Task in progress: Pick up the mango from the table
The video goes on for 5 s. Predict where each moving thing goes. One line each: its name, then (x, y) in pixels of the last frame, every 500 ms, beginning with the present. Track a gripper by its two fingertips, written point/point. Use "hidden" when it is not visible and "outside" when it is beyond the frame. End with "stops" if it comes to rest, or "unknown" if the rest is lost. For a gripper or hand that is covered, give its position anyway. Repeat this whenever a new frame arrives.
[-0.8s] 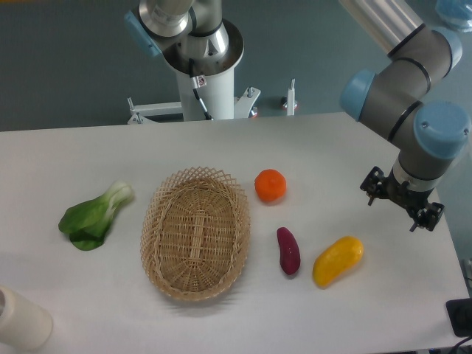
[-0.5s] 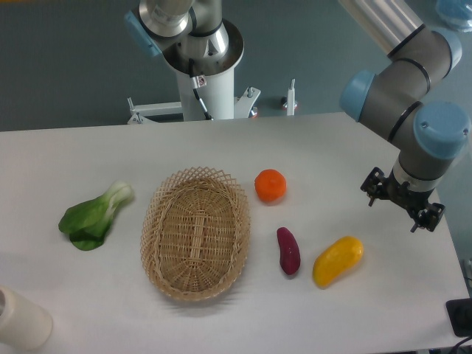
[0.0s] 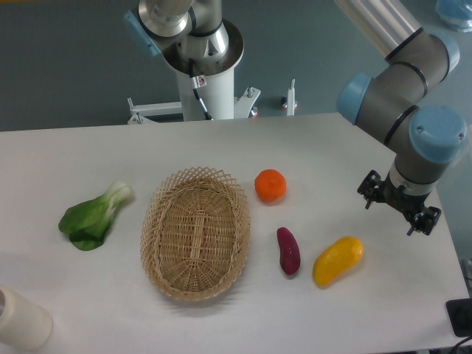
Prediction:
yellow mango: (338, 261) (338, 261) (338, 261) (338, 261) (338, 261) (338, 261) (339, 261) (339, 261) (358, 258) (374, 256) (381, 252)
gripper: (406, 230)/(368, 206) (396, 242)/(358, 219) (387, 264)/(344, 249) (373, 265)/(333, 249) (366, 267)/(328, 248) (354, 271)/(319, 250) (346, 267)/(316, 249) (342, 261)/(328, 253) (362, 258)/(346, 250) (382, 255)/(365, 246) (388, 254)/(370, 243)

